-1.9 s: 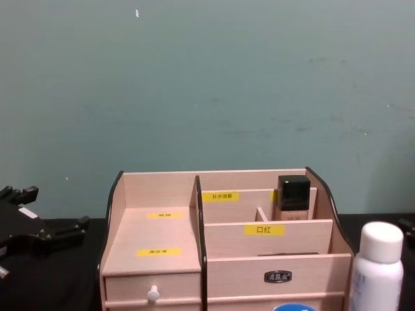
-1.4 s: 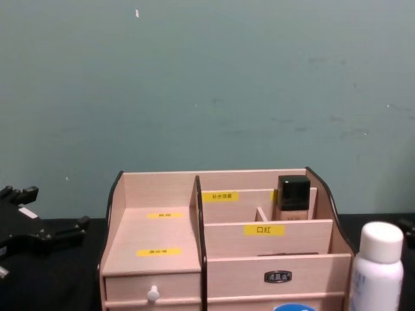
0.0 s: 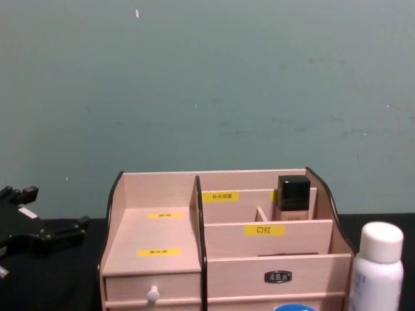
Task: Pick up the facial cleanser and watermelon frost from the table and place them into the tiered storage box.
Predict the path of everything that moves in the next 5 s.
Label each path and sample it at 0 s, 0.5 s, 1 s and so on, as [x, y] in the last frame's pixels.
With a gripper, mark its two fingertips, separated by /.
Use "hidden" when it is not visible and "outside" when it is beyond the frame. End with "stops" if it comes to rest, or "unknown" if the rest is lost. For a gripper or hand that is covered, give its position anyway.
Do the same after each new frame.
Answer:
white spray bottle: [375, 290] [375, 290] [375, 290] [375, 290] [375, 290] [375, 290] [375, 290] [376, 290] [378, 289] [378, 289] [372, 269]
robot's right gripper: outside outside outside outside [388, 305]/outside [361, 295]/[400, 260] [344, 284]/[383, 251] [338, 285]/[377, 253] [343, 279]/[371, 256] [346, 277]/[370, 257] [340, 261]/[364, 240]

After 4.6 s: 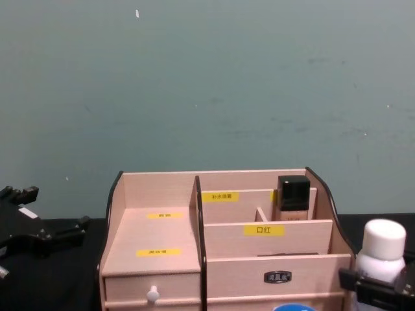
white spray bottle: [378, 288] [371, 264] [329, 184] [277, 154] [251, 151] [240, 158] [238, 169] [237, 181] [235, 198] [227, 201] [230, 202]
robot's right gripper: [345, 277]/[369, 257] [337, 252]/[361, 230] [294, 173]/[319, 150] [242, 136]/[266, 118] [221, 138]/[245, 122] [216, 141]/[239, 125] [213, 150]/[236, 135] [212, 169]/[234, 153] [214, 191]/[236, 175] [212, 195]/[238, 176] [210, 192]/[246, 166]

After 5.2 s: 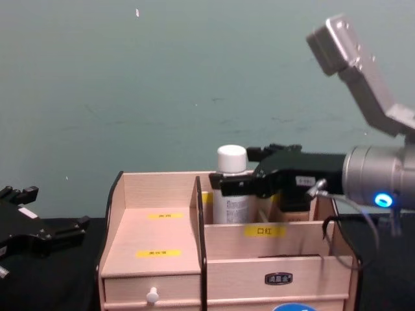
robot's right gripper: [214, 180]/[250, 154] [248, 155]/[285, 124] [288, 216]/[330, 177] outside/[370, 277] outside/[336, 304] outside/[321, 303] outside/[316, 304] outside outside outside outside

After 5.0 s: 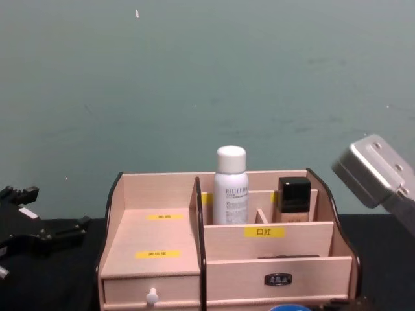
clear cream jar with blue lid: [289, 310] [288, 310] [286, 310] [251, 283] [214, 243] [189, 224] [167, 210] [158, 208] [153, 213] [152, 218] [153, 222]
robot's right gripper: outside outside outside outside/[293, 285] [189, 237]/[227, 211] [168, 210]/[206, 187] [146, 202]/[183, 181] [138, 203]/[174, 184] [132, 208]/[168, 189] [136, 214]/[171, 195] [132, 216]/[175, 194]

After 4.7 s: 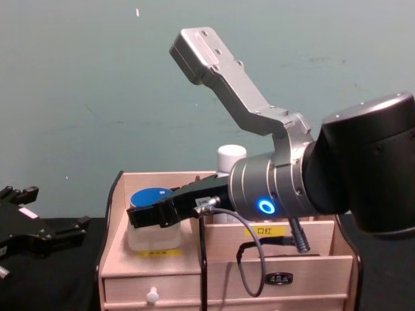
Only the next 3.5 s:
robot's right gripper: [136, 214]/[171, 196] [131, 215]/[180, 190] [146, 155]/[197, 129] [278, 149]/[331, 123] [341, 171]/[396, 148] [358, 189]/[413, 168] [363, 201]/outside [363, 202]/outside

